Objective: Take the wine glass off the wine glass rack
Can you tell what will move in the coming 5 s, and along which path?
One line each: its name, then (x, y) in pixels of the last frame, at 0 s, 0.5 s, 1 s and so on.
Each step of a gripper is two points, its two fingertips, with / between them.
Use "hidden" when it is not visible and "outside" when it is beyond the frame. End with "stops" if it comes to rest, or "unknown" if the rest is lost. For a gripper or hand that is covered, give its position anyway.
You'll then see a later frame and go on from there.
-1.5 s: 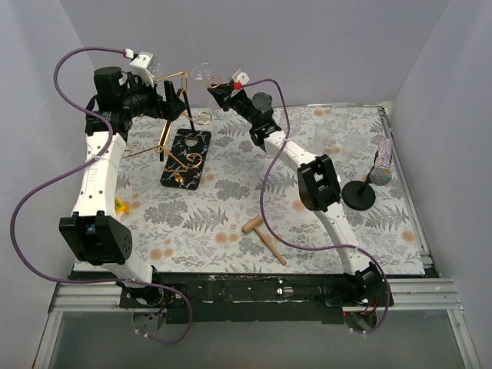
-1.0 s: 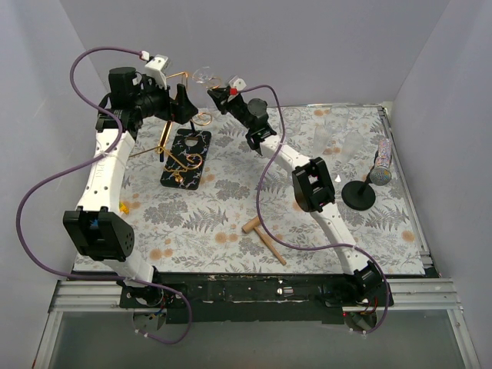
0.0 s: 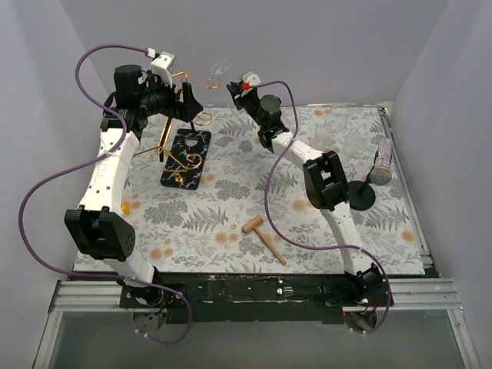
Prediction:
clear wine glass: (230, 95) (242, 109) (255, 123) (270, 169) (281, 194) (283, 198) (285, 204) (288, 208) (288, 205) (288, 202) (288, 200)
robot's left gripper: (180, 98)/(203, 107) (179, 96)/(203, 109) (191, 107)/(212, 128) (217, 134)/(230, 163) (247, 170)/(254, 192) (250, 173)/(253, 179) (253, 185)/(255, 187) (262, 207)/(263, 208) (265, 206)/(266, 207) stops
robot's right gripper: (228, 84)/(230, 83) (234, 80)/(236, 78) (251, 103)/(253, 101) (263, 164)/(265, 162) (267, 180)/(269, 178) (266, 184)/(267, 182) (265, 186)/(271, 180) (292, 178)/(309, 152) (320, 217)/(329, 185) (305, 217)/(306, 185) (297, 216)/(296, 185)

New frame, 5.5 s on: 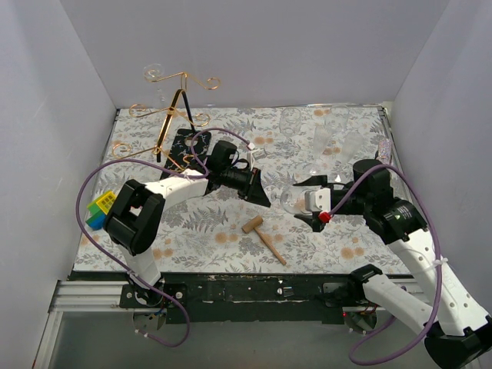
clear wine glass: (288, 199) (295, 193) (319, 173) (318, 167) stops
robot's left gripper: (270, 204)/(271, 205) (267, 199)/(275, 202) (266, 198)/(275, 202) (266, 198)/(275, 202) (266, 198)/(275, 202) (266, 197)/(275, 202) (266, 196)/(275, 202) (266, 195)/(275, 202) (265, 195)/(274, 203) (270, 177)/(276, 193) (238, 90)/(258, 117)
robot's right gripper: (293, 213)/(292, 185) (294, 203)/(300, 178) (314, 171)/(327, 153) (312, 161)/(326, 146) (310, 161)/(324, 147) (310, 159)/(324, 147) (310, 153)/(326, 141) (309, 152)/(326, 140) (310, 146)/(327, 133) (314, 123)/(334, 108) (308, 118)/(325, 101)

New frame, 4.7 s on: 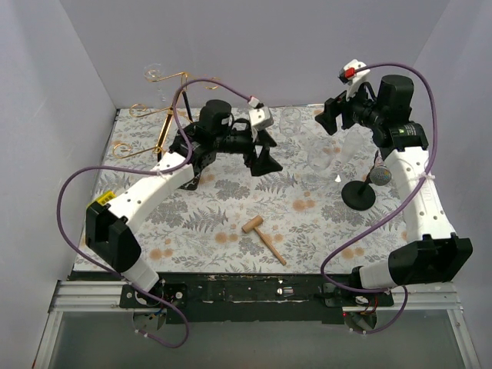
clear wine glass: (161, 97) (161, 97) (161, 97) (160, 97) (154, 101) (149, 104) hidden hidden hidden (146, 109) (146, 109)
gold wire rack with black base: (176, 132) (176, 132) (176, 132) (177, 132) (180, 132) (183, 132) (187, 131) (190, 130) stops
robot's left gripper: (276, 146)/(283, 168) (168, 90)/(195, 104) (91, 99)/(121, 102) (98, 138)/(123, 145) (119, 136)/(142, 147) (157, 132)/(178, 144) (177, 126)/(195, 136) (191, 121)/(206, 128) (165, 97)/(184, 108) (102, 117)/(127, 119) (106, 118)/(131, 122)
robot's right gripper: (316, 116)/(336, 101) (291, 124)/(306, 106) (267, 133)/(276, 114) (267, 139)/(277, 120) (265, 146)/(275, 129) (264, 146)/(274, 130) (264, 144)/(275, 128) (264, 143)/(274, 127) (278, 118)/(288, 105) (275, 113)/(280, 99) (276, 116)/(282, 100)

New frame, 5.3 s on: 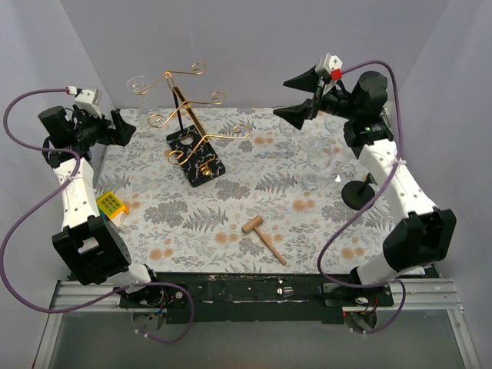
robot's left gripper: (111, 122)/(135, 127) (116, 122)/(138, 128) (122, 122)/(143, 129) (131, 111)/(143, 117) (141, 100)/(150, 106) (143, 97)/(149, 101) (145, 99)/(149, 102) (146, 100)/(149, 102) (146, 98)/(149, 100) (144, 97)/(147, 99) (147, 101)/(150, 103)
robot's right gripper: (273, 109)/(283, 83) (270, 103)/(280, 80) (268, 102)/(282, 75) (286, 83)/(304, 61) (289, 84)/(307, 65) (287, 87)/(304, 68) (284, 88)/(301, 69) (283, 86)/(300, 68) (282, 87)/(299, 69) (277, 89)/(293, 70) (272, 90)/(287, 70)

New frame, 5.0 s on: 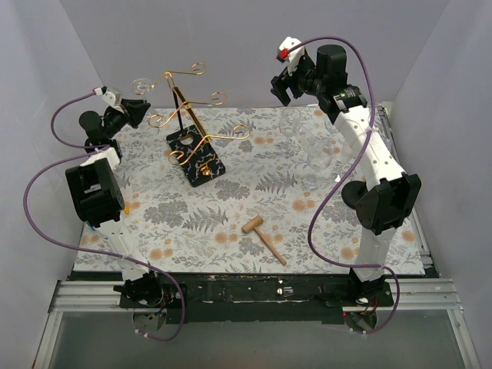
clear wine glass: (146, 110) (147, 104) (143, 107) (138, 110) (133, 140) (152, 174) (172, 198) (179, 209) stops
robot's left gripper: (147, 101)/(150, 103) (150, 93)/(153, 95) (146, 92)/(149, 93) (136, 98)/(139, 99) (126, 119)/(129, 119) (151, 159)/(154, 158) (179, 193)/(180, 190) (185, 202)/(185, 198) stops
robot's right gripper: (271, 90)/(287, 70) (270, 90)/(286, 70) (270, 90)/(286, 70) (268, 91)/(284, 71) (269, 116)/(283, 94) (271, 143)/(279, 120) (253, 220)/(247, 195) (220, 223)/(214, 201) (199, 219)/(193, 197) (190, 224)/(182, 201) (183, 221)/(176, 200)

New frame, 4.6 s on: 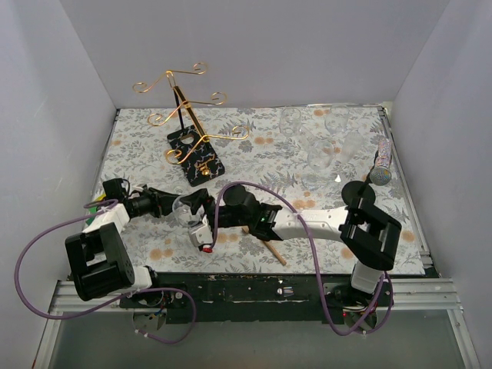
clear wine glass: (178, 208) (178, 207) (191, 208) (224, 194) (273, 179) (278, 172) (279, 167) (272, 163) (264, 164) (255, 163) (252, 161)
robot's left gripper: (185, 200)/(185, 196) (185, 199)/(184, 195) (186, 205)/(184, 189) (183, 206)/(181, 189) (179, 205)/(177, 188) (177, 205)/(175, 189) (173, 206)/(172, 189) (171, 206)/(169, 189) stops
robot's right gripper: (188, 223)/(180, 201) (183, 221)/(176, 199) (190, 221)/(185, 197) (218, 200)/(221, 175) (263, 183)/(272, 160) (279, 169)/(292, 151) (272, 164)/(283, 147) (263, 159)/(274, 144) (254, 162)/(264, 146) (248, 163)/(258, 147) (242, 161)/(252, 144)

